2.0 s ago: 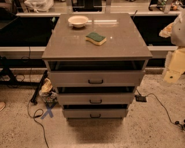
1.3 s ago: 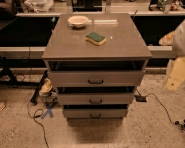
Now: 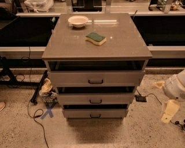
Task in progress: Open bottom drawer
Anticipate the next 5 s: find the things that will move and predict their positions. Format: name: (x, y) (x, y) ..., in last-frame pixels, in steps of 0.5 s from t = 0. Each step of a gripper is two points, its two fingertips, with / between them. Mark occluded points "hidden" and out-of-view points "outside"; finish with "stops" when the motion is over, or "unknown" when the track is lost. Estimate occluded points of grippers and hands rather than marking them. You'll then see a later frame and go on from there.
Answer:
robot gripper with yellow fingers: (153, 85)/(164, 123) (144, 95)/(158, 130) (133, 102)/(149, 135) (131, 104)/(148, 137) (129, 110)/(145, 142) (122, 111)/(136, 142) (120, 111)/(132, 140) (120, 113)/(129, 141) (119, 114)/(125, 141) (116, 114)/(123, 140) (114, 114)/(121, 140)

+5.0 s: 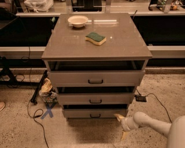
robot gripper with yellow fingers: (114, 114)/(121, 140) (112, 113)/(120, 138) (112, 112)/(119, 136) (114, 110)/(119, 134) (114, 108)/(117, 131) (112, 106)/(115, 128) (112, 105)/(113, 126) (110, 107)/(110, 122) (110, 108)/(110, 116) stops

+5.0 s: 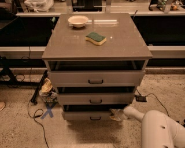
robot gripper with yellow fingers: (110, 110)/(110, 117) (110, 110)/(110, 117) (110, 110)/(110, 117) (110, 110)/(110, 117) (110, 110)/(110, 117) (110, 109)/(111, 119) (110, 108)/(113, 127) (111, 105)/(114, 129) (111, 108)/(113, 127) (111, 112)/(111, 124) (111, 115)/(111, 124)

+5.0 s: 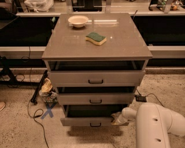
grey drawer with black handle: (95, 115) (95, 116) (95, 117) (95, 118) (95, 118) (95, 118) (95, 117) (95, 117) (95, 117) (95, 118) (95, 120)
robot gripper with yellow fingers: (111, 115)/(111, 124) (111, 117)/(111, 125) (112, 118)/(112, 127) (112, 120)/(112, 128) (112, 120)/(112, 128) (112, 116)/(113, 133) (113, 112)/(114, 137) (113, 113)/(114, 139) (113, 118)/(114, 138) (114, 120)/(112, 133) (114, 123)/(113, 132)

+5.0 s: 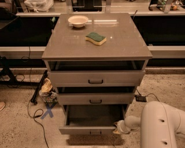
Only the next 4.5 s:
grey drawer with black handle: (95, 120) (95, 120) (95, 121) (95, 123) stops
robot gripper with yellow fingers: (114, 123)/(113, 132) (114, 123)/(113, 132) (115, 127)/(113, 136) (115, 129)/(114, 138) (115, 132)/(114, 140) (115, 131)/(114, 141) (116, 129)/(113, 142) (122, 124)/(119, 143) (127, 119)/(124, 143) (131, 116)/(127, 144)

